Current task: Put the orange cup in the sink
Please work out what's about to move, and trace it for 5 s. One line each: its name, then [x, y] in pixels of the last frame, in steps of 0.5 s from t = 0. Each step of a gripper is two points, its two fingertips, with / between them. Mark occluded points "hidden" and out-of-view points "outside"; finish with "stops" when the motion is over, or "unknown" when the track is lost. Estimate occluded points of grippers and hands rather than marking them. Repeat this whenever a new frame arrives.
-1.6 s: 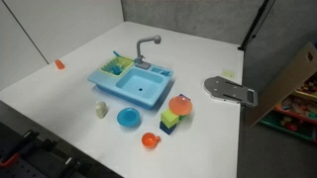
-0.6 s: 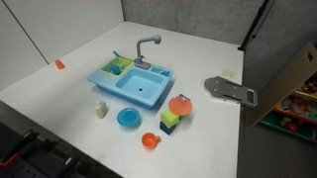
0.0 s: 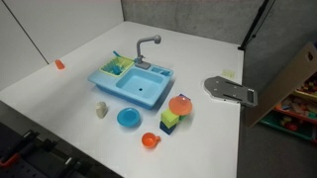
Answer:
gripper: outside [50, 22]/[25, 18] [63, 43]/[42, 40] [69, 51]/[49, 50] [70, 52]/[50, 50] [66, 52]/[46, 50] [65, 56]/[45, 55] [62, 59]/[43, 58] stops

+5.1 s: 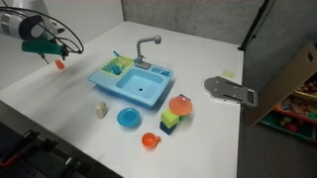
small orange tumbler cup: [59, 64] [59, 64] [59, 64] [59, 64] [59, 64] [59, 64] [59, 64] [59, 64] [60, 64] [64, 63] [71, 57]
gripper: [63, 60]/[45, 58] [66, 60]/[48, 58] [65, 61]/[47, 59] [63, 61]/[45, 60] [63, 60]/[47, 61] [65, 62]/[49, 63] [66, 62]/[50, 64] [64, 63]/[53, 64] [63, 63]/[55, 64] [68, 62]/[61, 63] [74, 56]/[68, 57]

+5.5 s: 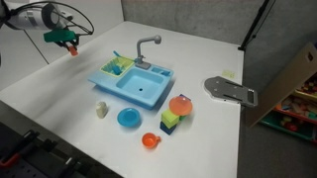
small orange tumbler cup: [73, 50] [72, 43] [73, 39] [74, 34] [78, 31] [83, 32] [86, 31] [91, 31] [103, 33] [115, 40] [127, 47]
gripper: [76, 50]/[70, 50] [76, 43]/[70, 43] [72, 38]/[65, 39] [74, 32]/[67, 33] [83, 31]/[76, 30] [89, 32]/[82, 31] [89, 32]/[82, 31] [96, 30]/[89, 29] [107, 32]/[100, 31] [121, 40]/[115, 38] [140, 47]/[134, 44]

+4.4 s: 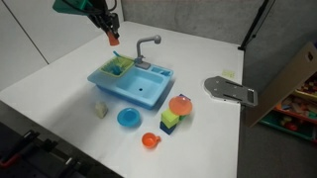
small orange tumbler cup: [113, 39] [125, 46] [137, 53] [146, 59] [145, 63] [144, 68] [143, 79] [138, 85] stops
gripper: [117, 38]/[111, 37] [136, 45]/[130, 43] [150, 53]/[144, 50] [149, 58]/[144, 55] [148, 59]/[143, 55] [148, 68]/[143, 64] [146, 81]/[142, 76] [141, 86]/[137, 82] [142, 87]/[138, 83] [144, 88]/[137, 81] [147, 80]/[136, 71]

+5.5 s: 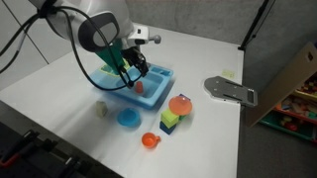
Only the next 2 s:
gripper: [144, 76]/[132, 67] [137, 71]/[124, 62] [130, 59]/[114, 51] [111, 38]/[92, 31] [87, 11]/[65, 5]

